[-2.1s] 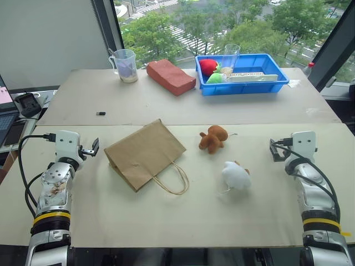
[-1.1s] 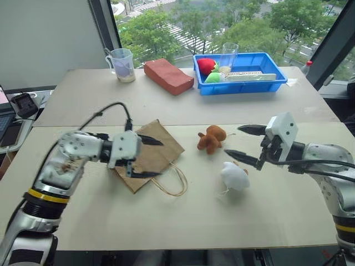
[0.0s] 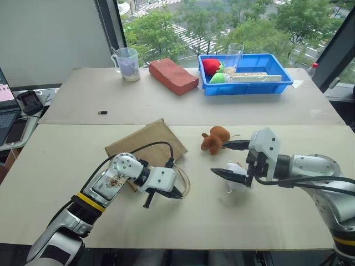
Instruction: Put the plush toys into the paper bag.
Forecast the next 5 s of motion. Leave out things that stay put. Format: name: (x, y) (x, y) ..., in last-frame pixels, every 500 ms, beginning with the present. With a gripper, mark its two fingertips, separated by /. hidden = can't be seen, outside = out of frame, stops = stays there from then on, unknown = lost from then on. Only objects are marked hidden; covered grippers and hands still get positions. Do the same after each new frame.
brown paper bag: (145, 155) (145, 153) (144, 149) (143, 146) (144, 146) (150, 142) (155, 130) (154, 124) (154, 121) (153, 125) (151, 124)
left gripper: (183, 198)/(183, 196) (183, 188)/(184, 186) (180, 161)/(181, 159) (184, 139)/(185, 136) (190, 126)/(191, 124) (183, 107)/(183, 105) (164, 77)/(164, 75) (151, 64)/(151, 62) (145, 53)/(144, 51) (148, 63)/(147, 61) (159, 86)/(158, 84)
right gripper: (210, 169)/(221, 144) (211, 170)/(222, 145) (209, 168)/(219, 147) (190, 161)/(195, 152) (161, 156)/(162, 154) (159, 157)/(161, 154) (163, 149)/(166, 145) (164, 146)/(167, 143) (165, 145)/(168, 142) (165, 142)/(169, 138) (164, 129)/(172, 120)

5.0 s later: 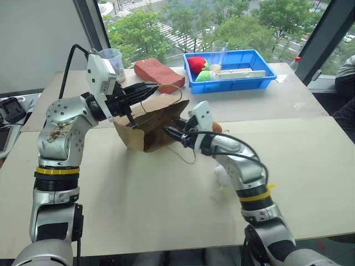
brown paper bag: (151, 124) (154, 124) (155, 126) (153, 127) (152, 129) stops
white plush toy: (236, 176) (234, 175) (231, 168) (209, 151) (167, 131) (157, 131) (166, 132) stops
brown plush toy: (213, 139) (213, 139) (213, 139) (213, 139) (213, 139) (213, 139) (213, 138) (212, 135) (211, 134) (211, 131) (199, 130)
left gripper: (159, 86)/(158, 84) (159, 91)/(158, 89) (159, 95)/(158, 93) (162, 95)/(162, 92) (170, 93)/(169, 90) (174, 91)/(174, 89) (173, 92)/(172, 90) (170, 91)/(169, 88) stops
right gripper: (164, 129)/(172, 120) (203, 153)/(219, 138) (228, 179)/(238, 168) (209, 160)/(213, 154) (166, 139)/(171, 129) (154, 139)/(162, 130) (170, 138)/(186, 124) (195, 143)/(211, 132) (202, 146)/(216, 136) (207, 142)/(214, 136) (200, 141)/(203, 138)

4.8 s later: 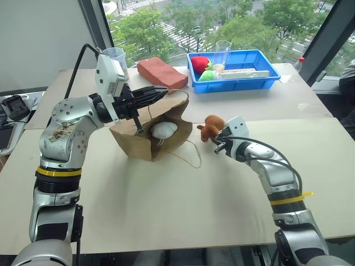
brown paper bag: (152, 131) (152, 131) (152, 131) (152, 133) (152, 134) (151, 135) (152, 134) (164, 130) (178, 131) (174, 128) (168, 131)
white plush toy: (164, 131) (164, 131) hidden hidden hidden (160, 134) (161, 134) (171, 128) (187, 129) hidden hidden
brown plush toy: (211, 128) (180, 132) (166, 134) (160, 136) (154, 138) (150, 140) (151, 140) hidden hidden (168, 127) (161, 134)
left gripper: (169, 90)/(168, 88) (170, 90)/(169, 88) (172, 89)/(172, 87) (174, 90)/(174, 88) (176, 92)/(175, 90) (177, 93)/(176, 91) (178, 95)/(177, 92) (185, 82)/(184, 80) (193, 67)/(192, 64) (195, 77)/(195, 74) (182, 98)/(182, 94)
right gripper: (211, 139)/(214, 136) (185, 146)/(186, 142) (171, 145)/(174, 142) (171, 149)/(177, 141) (171, 153)/(181, 139) (174, 163)/(186, 145) (180, 168)/(186, 159) (191, 138)/(193, 136) (195, 114)/(197, 112) (182, 117)/(183, 115) (176, 116)/(178, 114)

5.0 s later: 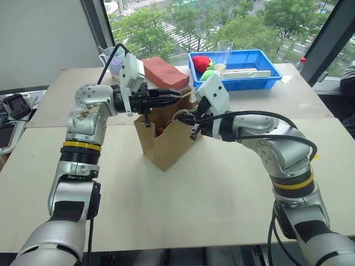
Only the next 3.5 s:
brown paper bag: (168, 131) (171, 132) (174, 132) (177, 133) (180, 135) (183, 135) (209, 158) (207, 155)
brown plush toy: (161, 134) (164, 139) (167, 139) (168, 139) hidden hidden hidden hidden
left gripper: (182, 98)/(182, 94) (150, 115)/(138, 91) (155, 139)/(141, 118) (166, 151)/(152, 128) (170, 145)/(159, 133) (169, 137)/(167, 136) (184, 152)/(182, 150) (177, 158)/(175, 135)
right gripper: (176, 116)/(178, 114) (183, 131)/(192, 104) (194, 130)/(199, 99) (193, 132)/(197, 99) (191, 128)/(195, 94) (192, 127)/(196, 92) (220, 106)/(220, 69) (224, 116)/(225, 83)

